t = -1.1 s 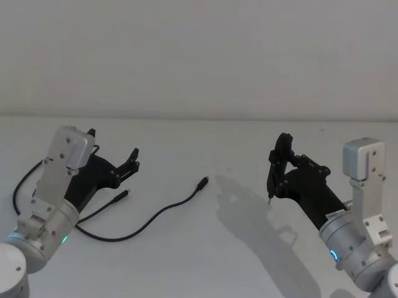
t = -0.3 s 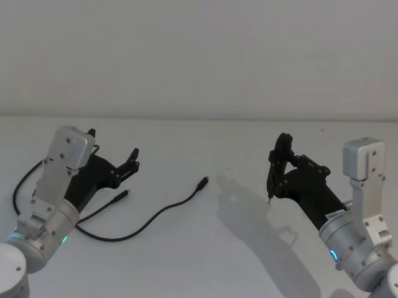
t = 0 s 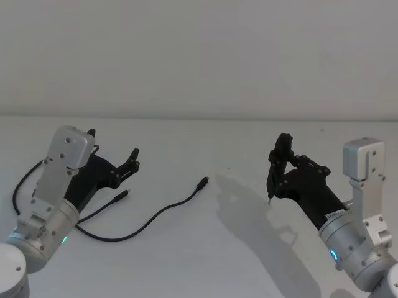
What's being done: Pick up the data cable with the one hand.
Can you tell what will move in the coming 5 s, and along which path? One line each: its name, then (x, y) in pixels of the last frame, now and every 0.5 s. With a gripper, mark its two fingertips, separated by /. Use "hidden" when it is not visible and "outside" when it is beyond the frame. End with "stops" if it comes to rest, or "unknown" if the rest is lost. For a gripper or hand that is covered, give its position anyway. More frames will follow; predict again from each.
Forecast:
black screwdriver: (278, 164) (278, 164) (278, 161) (271, 156) (257, 148) (239, 139) (232, 134) (227, 130) (224, 131) stops
left gripper: (93, 130)/(136, 150) (93, 130)/(136, 150) (93, 127)/(136, 147) (101, 132)/(143, 152) (116, 141)/(155, 164) (133, 158)/(167, 185) (140, 172)/(171, 199) (146, 182)/(176, 209) (151, 188)/(180, 215) (150, 191)/(176, 217) (150, 194)/(171, 214)
right gripper: (273, 153)/(285, 148) (273, 153)/(285, 148) (273, 150)/(285, 145) (266, 145)/(277, 140) (252, 137)/(263, 133) (234, 128)/(245, 124) (227, 123)/(238, 119) (222, 119)/(233, 116) (219, 121)/(231, 117) stops

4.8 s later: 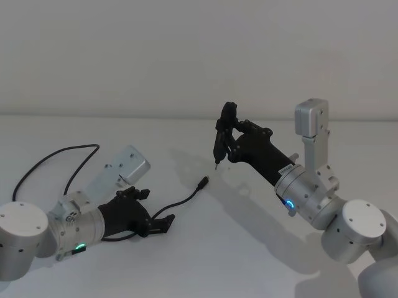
black screwdriver: (224, 132) (221, 135) (217, 139) (218, 133) (220, 130) (219, 130) (215, 133) (211, 137) (210, 141) stops
left gripper: (149, 192)/(173, 216) (153, 198)/(166, 210) (156, 201)/(161, 206) (157, 201)/(160, 204) (158, 202)/(161, 205) (160, 202)/(163, 206) (160, 203)/(164, 207) (160, 204)/(164, 208) stops
right gripper: (219, 121)/(230, 117) (216, 125)/(227, 121) (212, 129)/(222, 125) (213, 123)/(224, 119) (215, 120)/(226, 116) (214, 120)/(225, 117) (210, 124)/(221, 120) (206, 127)/(218, 123) (204, 131)/(215, 126) stops

